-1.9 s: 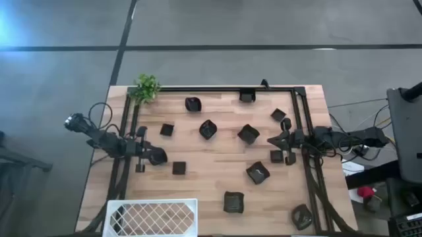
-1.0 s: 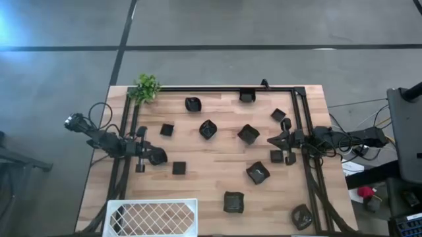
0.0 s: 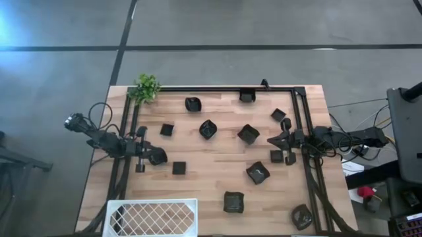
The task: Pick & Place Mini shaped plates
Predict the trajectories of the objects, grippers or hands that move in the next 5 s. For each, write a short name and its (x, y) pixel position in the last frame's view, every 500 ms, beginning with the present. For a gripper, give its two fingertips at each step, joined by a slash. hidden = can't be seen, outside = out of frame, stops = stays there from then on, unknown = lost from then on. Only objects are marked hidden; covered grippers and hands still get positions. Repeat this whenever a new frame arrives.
robot's left gripper: (163, 152)/(163, 152) (163, 152)/(163, 152) (163, 152)/(163, 152) (163, 152)/(163, 152) (163, 152)/(163, 152) (163, 152)/(163, 152) (163, 152)/(163, 152) (163, 147)/(163, 147) (164, 136)/(164, 136) (162, 143)/(162, 143) (162, 150)/(162, 150)
robot's right gripper: (267, 141)/(267, 140) (267, 141)/(267, 140) (267, 141)/(267, 140) (268, 138)/(268, 137) (273, 124)/(273, 124) (264, 124)/(264, 124) (260, 125)/(260, 125) stops

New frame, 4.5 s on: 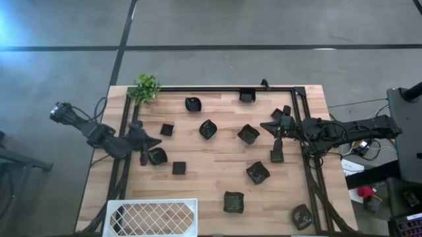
black rounded mini plate: (158, 156) (158, 156) (158, 156) (158, 156) hidden hidden hidden hidden hidden (155, 160) (150, 176)
robot's left gripper: (162, 143)/(162, 143) (162, 150)/(162, 150) (162, 151)/(162, 151) (159, 155)/(160, 157) (159, 160)/(159, 164) (160, 161)/(160, 164) (160, 161)/(160, 165) (160, 162)/(160, 163) (159, 159)/(159, 159) (154, 164)/(154, 164) (149, 186)/(149, 186)

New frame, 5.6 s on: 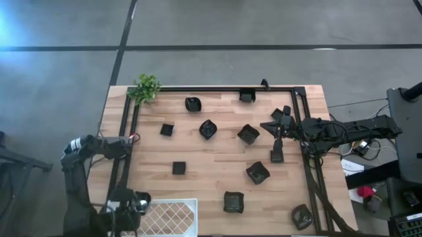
black rounded mini plate: (139, 203) (129, 212) (125, 214) stops
robot's left gripper: (137, 214)/(137, 214) (126, 225)/(126, 225) (123, 226)/(123, 226) (122, 226)/(122, 226) (121, 225)/(121, 225) (122, 226)/(122, 226) (122, 225)/(122, 225) (123, 226)/(123, 226) (123, 227)/(123, 227) (127, 224)/(127, 227) (121, 227)/(121, 231)

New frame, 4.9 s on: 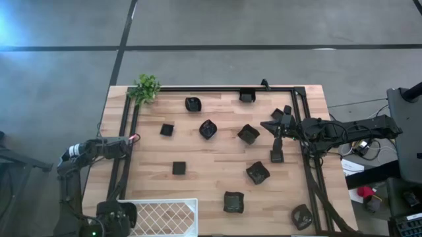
robot's left gripper: (122, 226)/(122, 230) (137, 224)/(137, 228) (166, 201)/(167, 204) (184, 170)/(186, 173) (176, 148)/(178, 150) (163, 149)/(165, 150) (165, 154)/(167, 155) (169, 160)/(171, 161) (171, 162)/(173, 163) (171, 163)/(173, 164) (173, 165)/(175, 166)

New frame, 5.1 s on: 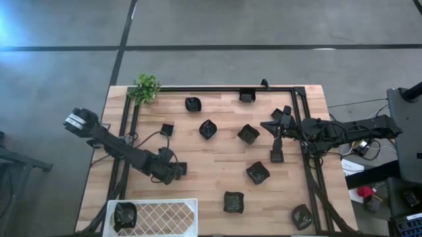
black square mini plate: (180, 169) (180, 169) (176, 167) (169, 165) (160, 185) (154, 205) (154, 217) (152, 218) stops
robot's left gripper: (173, 165)/(175, 166) (175, 166)/(175, 166) (174, 158)/(174, 158) (168, 158)/(168, 158) (161, 178)/(161, 178) (155, 198)/(155, 198) (156, 209)/(156, 209) (154, 211)/(154, 211) stops

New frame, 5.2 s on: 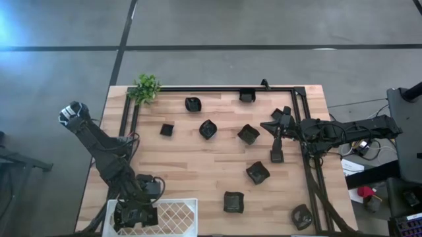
robot's left gripper: (151, 209)/(151, 210) (152, 209)/(152, 210) (152, 208)/(152, 209) (152, 208)/(152, 210) (164, 187)/(164, 188) (171, 148)/(172, 150) (176, 148)/(176, 149) (180, 150)/(181, 151) stops
robot's right gripper: (260, 125)/(260, 124) (260, 125)/(260, 124) (260, 125)/(260, 124) (260, 125)/(260, 124) (260, 125)/(260, 124) (259, 125)/(260, 125) (258, 121)/(258, 120) (255, 120)/(255, 120) (250, 125)/(251, 125) stops

